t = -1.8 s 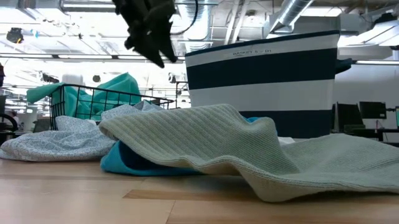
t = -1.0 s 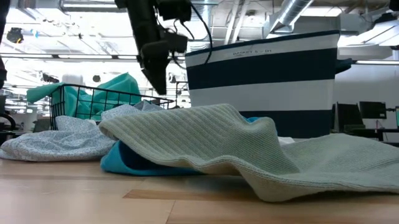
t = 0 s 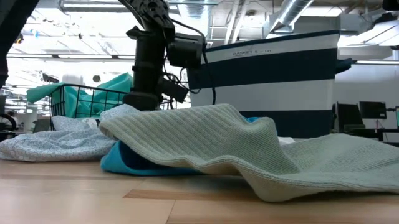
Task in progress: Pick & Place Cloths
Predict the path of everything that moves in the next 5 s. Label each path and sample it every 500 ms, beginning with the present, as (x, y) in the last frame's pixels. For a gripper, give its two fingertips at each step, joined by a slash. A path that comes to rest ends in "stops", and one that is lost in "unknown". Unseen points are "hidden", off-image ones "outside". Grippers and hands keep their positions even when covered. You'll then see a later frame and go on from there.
light blue patterned cloth: (86, 136) (128, 103) (151, 62) (179, 29) (212, 21) (236, 30) (247, 51) hidden hidden hidden hidden
robot's left gripper: (142, 138)/(141, 139) (156, 51)/(156, 51) outside outside outside outside outside (226, 46)/(227, 45) (224, 50)/(230, 45) outside outside
robot's right gripper: outside outside/(362, 28) outside outside outside outside outside outside outside outside outside

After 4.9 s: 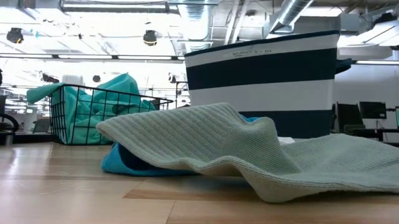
bright blue cloth: (178, 148) (178, 148) (178, 148) (179, 100) (181, 40) (140, 16) (106, 50) (104, 78) (102, 101) (109, 94) (108, 94)
pale green ribbed towel: (256, 153) (256, 153) (256, 153) (262, 157) (271, 162) (274, 164) stops
robot's left gripper: outside (165, 60)/(166, 49) (181, 120)/(182, 121) (177, 129)/(177, 129) (179, 15)/(179, 15) outside (102, 15)/(102, 15) (95, 81)/(96, 81) (91, 118)/(91, 118) (109, 92)/(117, 88) (128, 57)/(137, 48)

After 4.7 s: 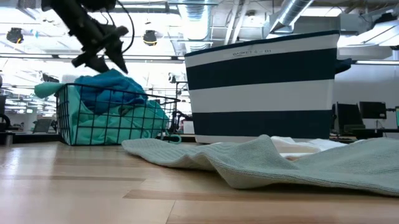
white cloth: (284, 148) (284, 148) (284, 148) (284, 148) (284, 148) (284, 148) (279, 146) (206, 51) (153, 49) (139, 85) (138, 99)
robot's left gripper: (116, 79)/(127, 73) (147, 27)/(153, 13) (202, 36)/(207, 18) (235, 93)/(246, 80) (241, 131)/(253, 126) (231, 162)/(243, 165) (235, 151)/(235, 151) (209, 13)/(209, 13) (147, 8)/(148, 8) (137, 70)/(138, 70) (132, 92)/(135, 91)

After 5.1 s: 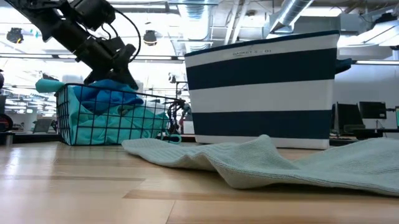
white cloth: (138, 100) (141, 91) (142, 93) (142, 93) (142, 93) (142, 93) (142, 93) (142, 93) hidden hidden (142, 93)
pale green ribbed towel: (274, 164) (274, 164) (274, 164) (274, 164) (275, 164) (269, 161) (230, 130) (167, 88) (155, 76) (213, 56) (271, 36)
robot's left gripper: (133, 91)/(137, 89) (143, 54)/(149, 40) (149, 27)/(142, 6) (181, 84)/(177, 72) (176, 148)/(170, 150) (163, 171)/(163, 171) (179, 53)/(179, 52) outside outside outside outside
robot's right gripper: outside outside outside outside outside outside outside outside outside (169, 3)/(182, 16) outside

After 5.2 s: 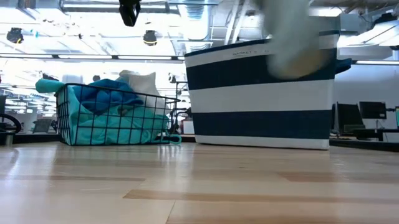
robot's right gripper: outside outside outside outside outside outside outside outside outside (353, 11)/(353, 11) (355, 9)/(353, 12)

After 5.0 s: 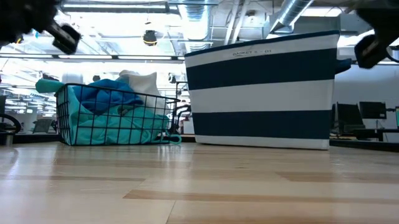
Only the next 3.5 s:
robot's left gripper: outside outside outside outside (38, 4)/(35, 2) stops
robot's right gripper: (355, 9)/(353, 12) outside outside outside stops

